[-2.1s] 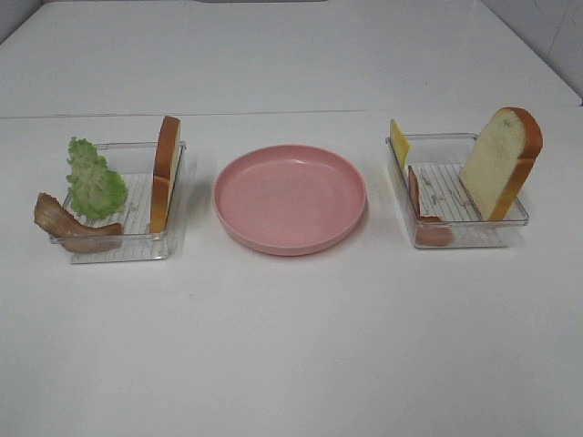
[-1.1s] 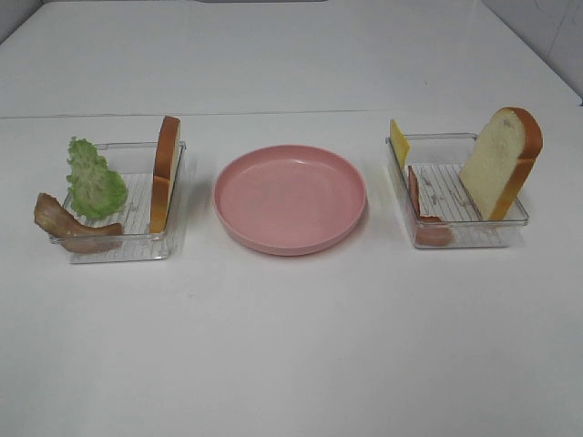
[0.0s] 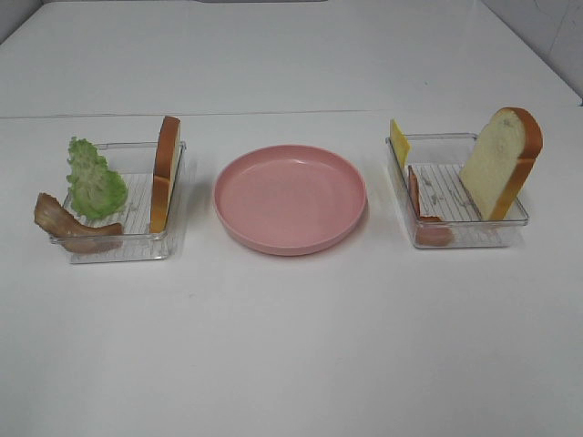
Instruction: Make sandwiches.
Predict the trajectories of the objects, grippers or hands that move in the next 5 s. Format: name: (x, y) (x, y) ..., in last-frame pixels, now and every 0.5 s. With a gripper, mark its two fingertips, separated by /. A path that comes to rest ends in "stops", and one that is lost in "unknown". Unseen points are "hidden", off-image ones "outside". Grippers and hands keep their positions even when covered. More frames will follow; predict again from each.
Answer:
slice of white bread: (165, 176) (165, 176) (165, 176) (165, 176) (165, 176) (165, 176) (164, 176) (162, 178) (160, 178) (177, 126) (209, 61)
left gripper: outside outside outside (35, 83)/(98, 82) (85, 111)/(145, 112) (119, 135)/(176, 136) (132, 146)/(181, 149) (141, 152)/(174, 157) (145, 153)/(170, 159) (154, 97)/(181, 102) (175, 29)/(204, 32)

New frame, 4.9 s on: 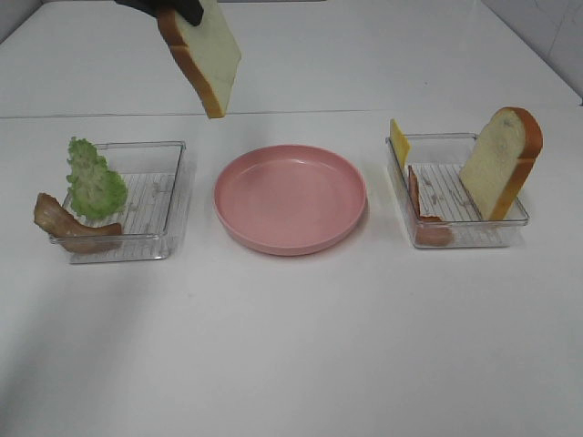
slice of white bread: (200, 55) (259, 101) (298, 140) (309, 162) (309, 168) (303, 181) (293, 188) (283, 194) (278, 197) stops
left gripper: (168, 20)/(197, 24) (224, 83)/(250, 84) (262, 128)/(286, 122) (274, 151)/(299, 144) (274, 156)/(300, 146) (269, 160)/(302, 145) (253, 143)/(294, 133) (236, 126)/(286, 120) (216, 81)/(271, 78) outside (16, 63)/(82, 58)

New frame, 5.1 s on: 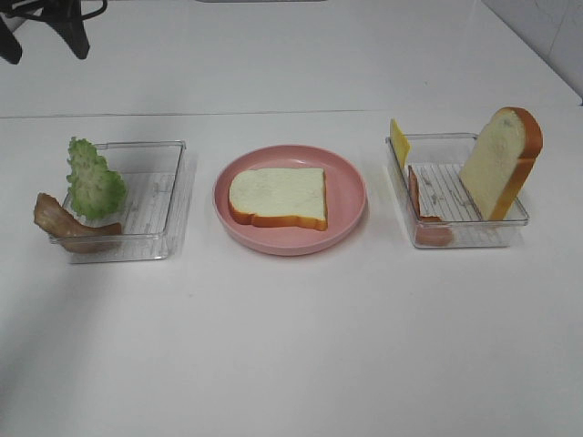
green lettuce leaf: (95, 181) (95, 181) (95, 181) (95, 180) (95, 177) (103, 157) (145, 68) (237, 90) (315, 116) (296, 160) (276, 181)
left gripper: (16, 63)/(82, 58) (24, 126)/(86, 122) (39, 160)/(95, 157) (51, 165)/(92, 163) (63, 159)/(86, 158) (83, 137)/(90, 136) (128, 52)/(134, 48) (222, 75)/(229, 71) (303, 102)/(309, 97) (290, 147)/(297, 144) (265, 168)/(273, 164)

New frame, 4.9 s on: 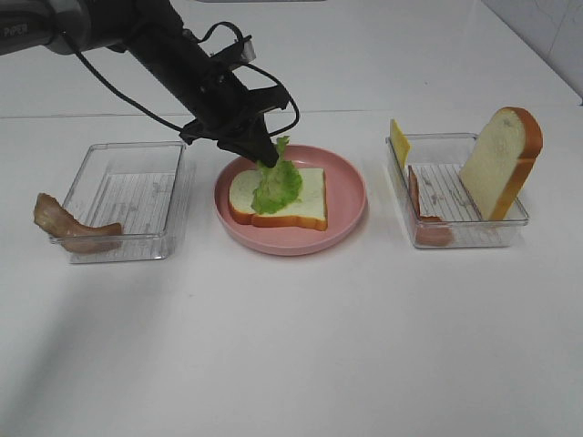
green lettuce leaf: (276, 180) (273, 189) (263, 189) stops
left gripper: (268, 167)/(275, 163) (246, 175)/(259, 172) (218, 163)/(262, 158) (161, 112)/(211, 114) (71, 104)/(118, 103) (0, 115)/(42, 113) (0, 190)/(38, 186) (5, 210)/(64, 207) (22, 221)/(71, 218) (26, 222)/(70, 219) (36, 219)/(66, 217)

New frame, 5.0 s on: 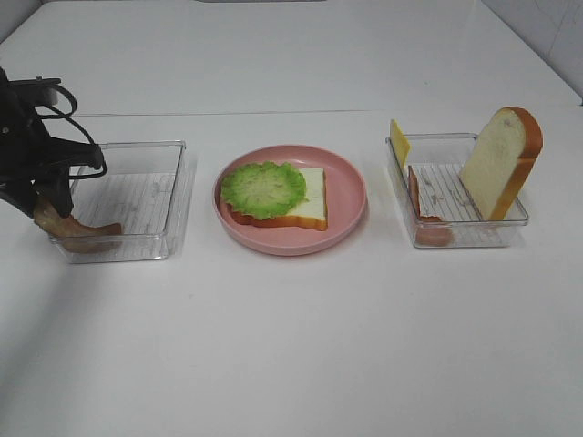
brown bacon strip: (74, 229) (76, 228) (82, 205) (152, 119) (231, 63) (311, 122) (279, 178) (272, 182) (270, 188) stops
left gripper: (36, 219)/(66, 217) (50, 211)/(58, 211) (54, 181)/(60, 181) (132, 98)/(138, 95) (214, 44)/(220, 38) (296, 104)/(303, 99) (262, 164)/(270, 161) (241, 167)/(256, 161) (217, 147)/(259, 135) outside outside

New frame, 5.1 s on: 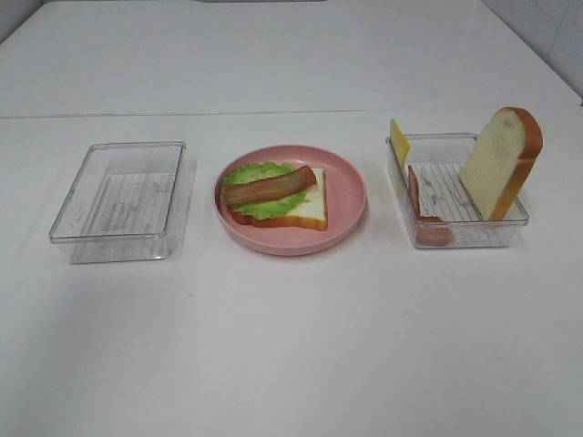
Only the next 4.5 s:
right gripper: outside outside outside outside outside (427, 126)/(492, 130) (396, 157)/(445, 161) (389, 180)/(432, 183) (393, 182)/(424, 184) (396, 191)/(422, 192)

